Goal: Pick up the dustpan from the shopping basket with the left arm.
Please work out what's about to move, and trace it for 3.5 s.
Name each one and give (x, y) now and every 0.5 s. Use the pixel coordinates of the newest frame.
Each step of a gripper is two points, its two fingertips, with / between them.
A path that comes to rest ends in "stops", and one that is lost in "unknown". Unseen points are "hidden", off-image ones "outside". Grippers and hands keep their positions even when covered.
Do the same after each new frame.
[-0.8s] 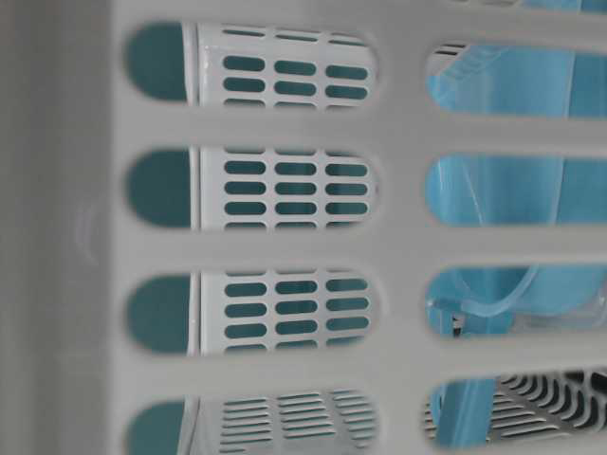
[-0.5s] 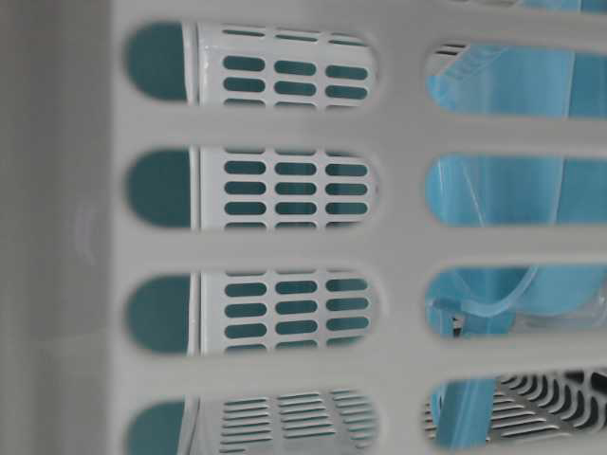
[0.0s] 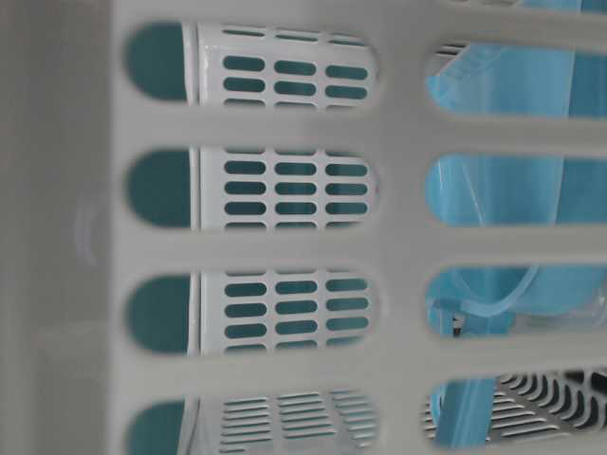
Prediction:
blue dustpan: (529, 185) (529, 185) (529, 185) (529, 185) (527, 183) (358, 174) (171, 166) hidden
black robot gripper: outside (166, 319)/(168, 335) (312, 325)/(345, 364) (428, 325)/(489, 381) (480, 341)/(519, 376) (381, 326)/(397, 345) (239, 300)/(243, 313) outside

